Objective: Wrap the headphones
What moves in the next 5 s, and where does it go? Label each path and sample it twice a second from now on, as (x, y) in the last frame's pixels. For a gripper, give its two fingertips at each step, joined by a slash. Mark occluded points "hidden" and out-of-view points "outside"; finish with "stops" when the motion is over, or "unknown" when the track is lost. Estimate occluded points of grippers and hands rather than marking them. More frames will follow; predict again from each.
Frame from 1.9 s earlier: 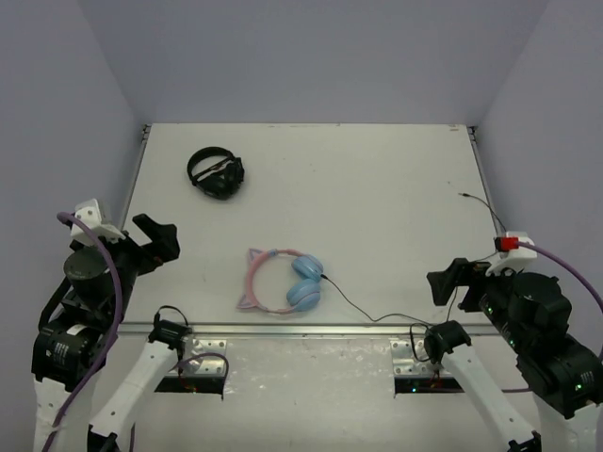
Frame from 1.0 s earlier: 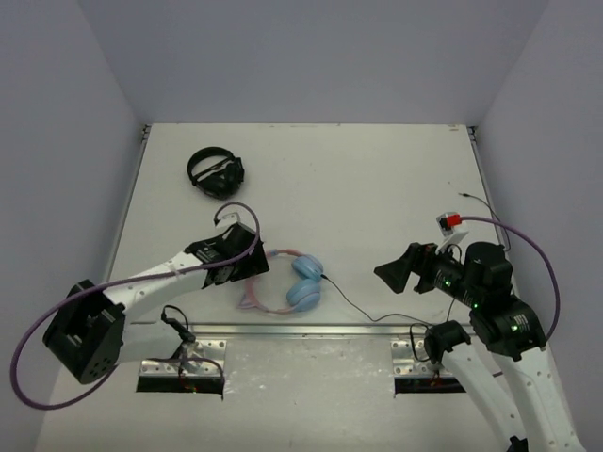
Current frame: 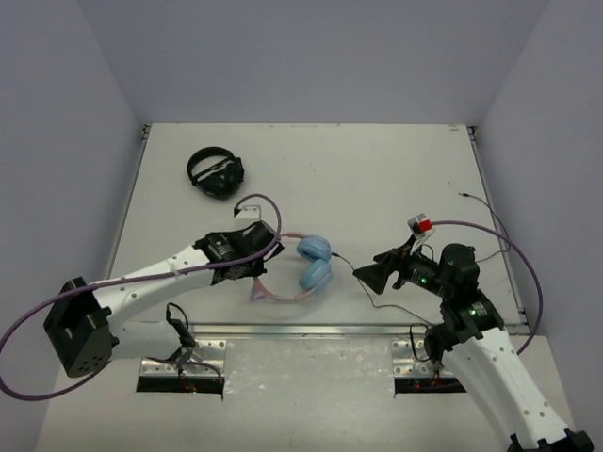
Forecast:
pink and blue cat-ear headphones: (292, 266) (284, 227) (275, 206) (272, 193) (271, 188) (248, 170) (238, 163) (255, 173) (304, 235) (318, 247) (310, 265)
thin black headphone cable: (439, 276) (431, 251) (392, 243) (377, 237) (364, 233) (324, 238) (313, 239) (315, 243) (339, 256) (350, 261) (347, 259)
robot's left gripper: (249, 268)/(250, 268) (233, 229)/(235, 229) (224, 212)/(225, 212) (226, 206)/(228, 205) (235, 212)/(236, 211) (215, 201)/(216, 199) (189, 195)/(190, 194) (213, 199)/(214, 198) (275, 231)/(277, 231) (279, 246)/(280, 246) (275, 245)/(277, 246)
robot's right gripper: (354, 271)/(372, 258) (345, 260)/(352, 253) (335, 259)/(338, 252) (327, 245)/(327, 245) (305, 240)/(305, 240) (266, 262)/(266, 262) (259, 270)/(259, 270) (268, 269)/(268, 269) (313, 240)/(313, 240) (339, 228)/(339, 228) (341, 214)/(345, 211)

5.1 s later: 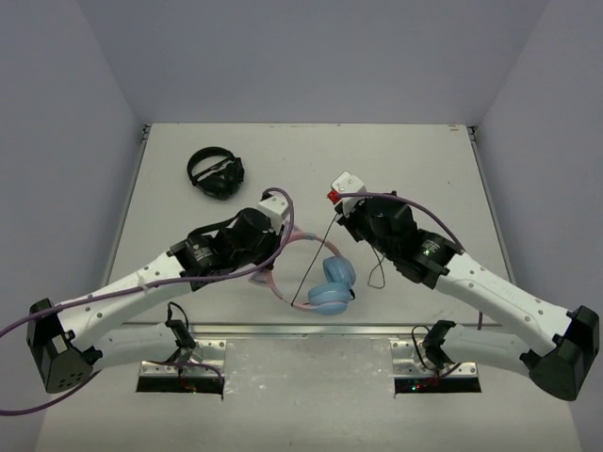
pink and blue cat-ear headphones: (307, 272) (307, 267) (303, 256) (304, 226) (302, 181) (271, 142) (250, 121) (247, 139) (258, 156) (269, 166) (303, 237)
thin black headphone cable: (345, 259) (341, 263) (334, 259) (324, 236) (313, 206) (286, 193) (268, 186) (268, 192) (275, 189) (280, 195) (309, 231)
robot's left gripper: (274, 252)/(276, 253) (273, 248)/(274, 249) (268, 228)/(270, 229) (266, 194)/(268, 195) (252, 154)/(255, 154) (224, 135)/(227, 133) (198, 136)/(200, 135) (197, 156)/(199, 155) (213, 164)/(215, 163) (230, 173)/(232, 173) (273, 224)/(274, 225)
robot's right gripper: (344, 209)/(345, 208) (343, 214)/(343, 214) (327, 220)/(327, 220) (309, 240)/(310, 237) (288, 257)/(289, 255) (287, 299)/(287, 299) (282, 300)/(282, 300) (303, 281)/(303, 281) (315, 270)/(315, 270) (314, 258)/(314, 258) (329, 178)/(329, 178)

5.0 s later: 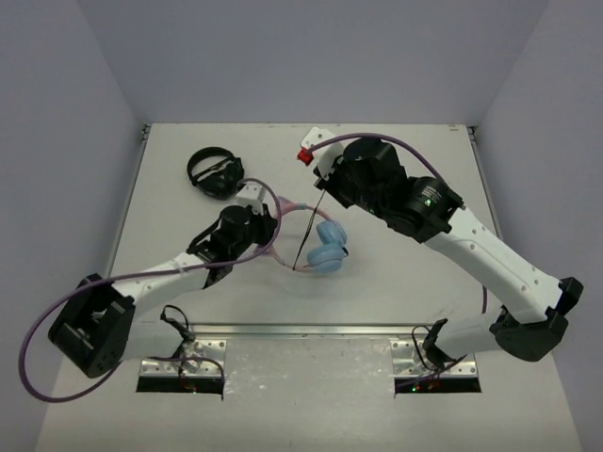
pink and blue cat-ear headphones: (303, 237) (300, 256) (300, 250) (308, 213) (314, 175) (301, 142) (305, 143) (308, 160) (307, 171) (307, 174) (308, 178)
thin black headphone cable: (309, 231) (305, 238) (301, 240) (302, 210) (309, 176) (295, 143) (302, 143) (303, 157) (302, 170) (303, 173) (304, 175)
robot's left gripper: (273, 224)/(274, 225) (270, 240)/(271, 241) (266, 231)/(267, 232) (265, 192)/(267, 192) (267, 171)/(269, 171) (249, 149)/(251, 148) (251, 146)/(253, 145) (253, 155)/(255, 154) (254, 161)/(256, 161) (256, 164)/(258, 163) (259, 167)/(261, 167)
robot's right gripper: (329, 178)/(329, 178) (359, 154)/(359, 154) (362, 176)/(362, 176) (338, 207)/(338, 207) (305, 236)/(305, 236) (297, 251)/(298, 251) (306, 264)/(318, 241) (327, 232)/(350, 208) (328, 203)/(345, 182) (319, 198)/(330, 179) (318, 182)/(324, 172)

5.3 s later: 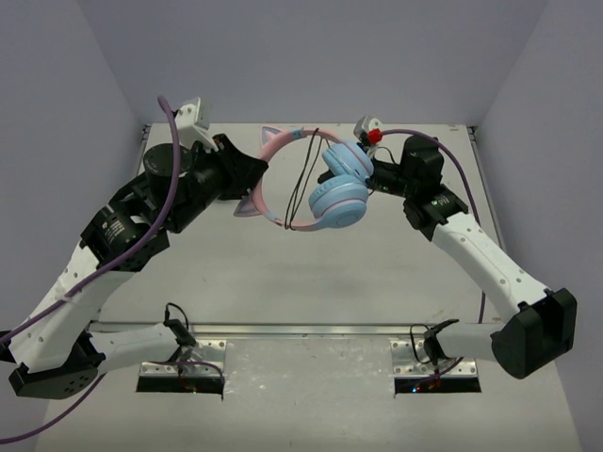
pink and blue cat-ear headphones: (309, 180) (307, 174) (305, 169) (303, 164) (298, 167) (305, 192) (307, 237) (310, 253) stops
thin black headphone cable: (304, 177) (304, 175) (301, 172) (299, 168) (294, 173) (304, 196) (307, 241) (309, 258) stops
robot's left gripper: (259, 166)/(261, 166) (257, 172)/(259, 172) (256, 161)/(258, 160) (258, 154)/(260, 153) (247, 168)/(248, 167) (261, 191)/(263, 190) (266, 242)/(268, 241) (272, 258)/(274, 257) (272, 258)/(273, 257) (272, 256)/(273, 256) (273, 253)/(274, 253)
robot's right gripper: (320, 180)/(320, 179) (304, 217)/(304, 217) (303, 219)/(303, 219) (301, 217)/(301, 217) (292, 216)/(292, 215) (303, 230)/(303, 229) (322, 277)/(322, 277) (311, 301)/(313, 302) (305, 301)/(308, 302) (301, 282)/(308, 284) (331, 287)/(351, 288)

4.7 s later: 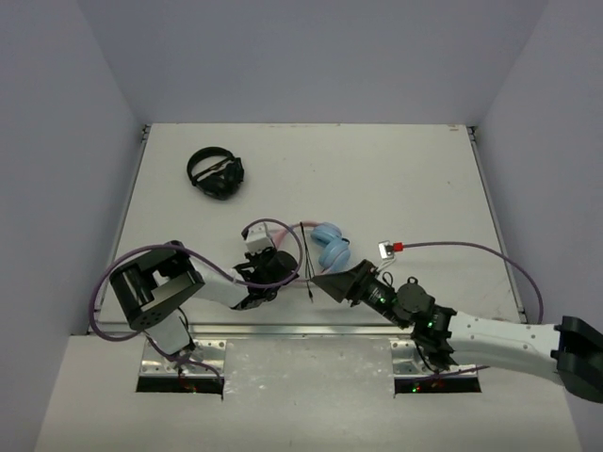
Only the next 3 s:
robot's left gripper: (272, 254)/(273, 254) (274, 254)/(276, 254) (257, 251)/(284, 246) (215, 236)/(248, 221) (164, 244)/(201, 227) (154, 250)/(190, 232) (151, 251)/(187, 232)
robot's right gripper: (315, 278)/(323, 279) (334, 290)/(356, 289) (339, 291)/(362, 286) (378, 257)/(417, 253) (419, 258)/(461, 253) stops

